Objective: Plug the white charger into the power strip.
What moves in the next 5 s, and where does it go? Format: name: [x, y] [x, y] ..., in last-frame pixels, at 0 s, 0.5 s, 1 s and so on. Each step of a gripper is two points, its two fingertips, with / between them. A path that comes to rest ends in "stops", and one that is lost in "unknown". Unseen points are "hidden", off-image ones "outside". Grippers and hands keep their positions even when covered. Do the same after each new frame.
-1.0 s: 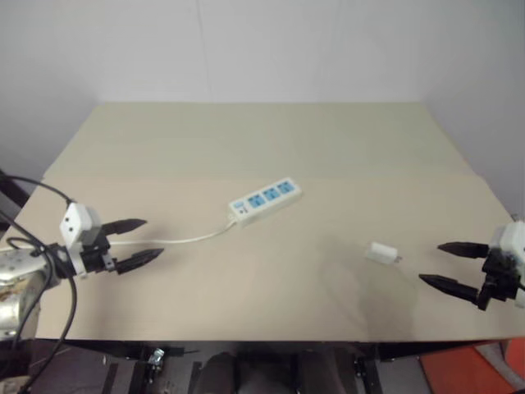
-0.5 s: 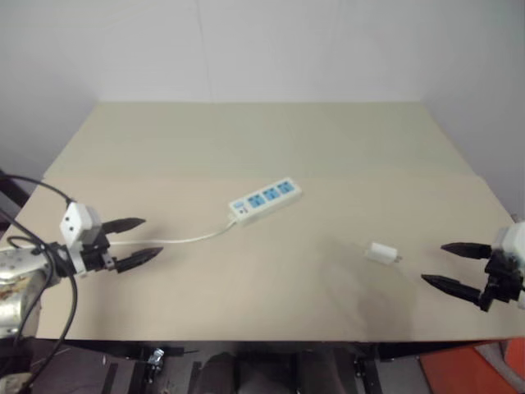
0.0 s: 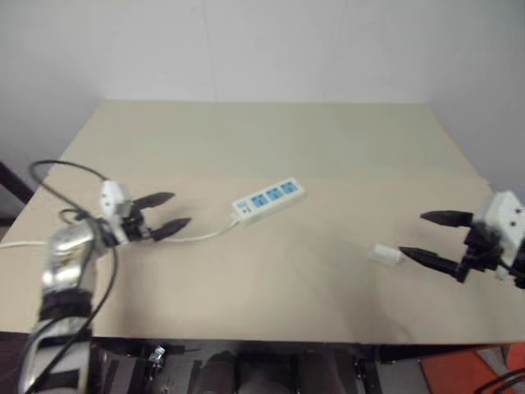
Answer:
white power strip with blue sockets: [267, 200] [267, 200] [269, 200] [271, 199] [268, 212] [269, 216] [269, 216] [269, 216] [271, 218] [276, 225] [286, 240]
left gripper: [175, 195]/[191, 218] [236, 189]/[249, 213] [239, 193]/[253, 214] [241, 197]/[258, 216] [239, 210]/[255, 231] [241, 212]/[257, 236] [234, 211]/[248, 237] [237, 212]/[251, 237] [240, 214]/[253, 239] [245, 220]/[254, 245] [253, 229]/[260, 257]
right gripper: [420, 216]/[399, 248] [344, 205]/[322, 235] [339, 210]/[317, 238] [334, 214]/[312, 241] [328, 220]/[306, 246] [326, 223]/[305, 249] [327, 222]/[305, 247] [328, 224]/[306, 249] [336, 220]/[317, 248] [356, 214]/[343, 248] [374, 229]/[368, 259]

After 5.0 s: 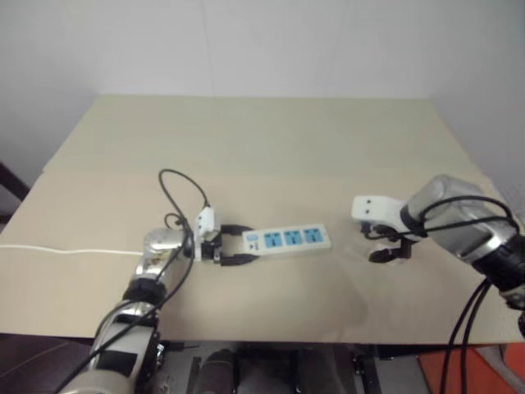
white power strip with blue sockets: [286, 240] [289, 240] [291, 244] [293, 251] [296, 259] stops
white charger: [384, 254] [387, 254] [372, 247] [331, 232] [290, 218] [283, 233] [283, 239] [284, 242] stops
left gripper: [253, 229]/[260, 257] [257, 230]/[264, 258] [260, 232]/[265, 260] [263, 236]/[265, 264] [267, 240]/[266, 269] stops
right gripper: [374, 229]/[368, 259] [377, 238]/[370, 258] [363, 235]/[356, 250] [324, 218]/[318, 231] [285, 200]/[281, 212] [276, 220]/[272, 234] [275, 227]/[273, 240] [276, 228]/[274, 243] [278, 228]/[275, 249] [280, 228]/[275, 255] [286, 228]/[281, 260]

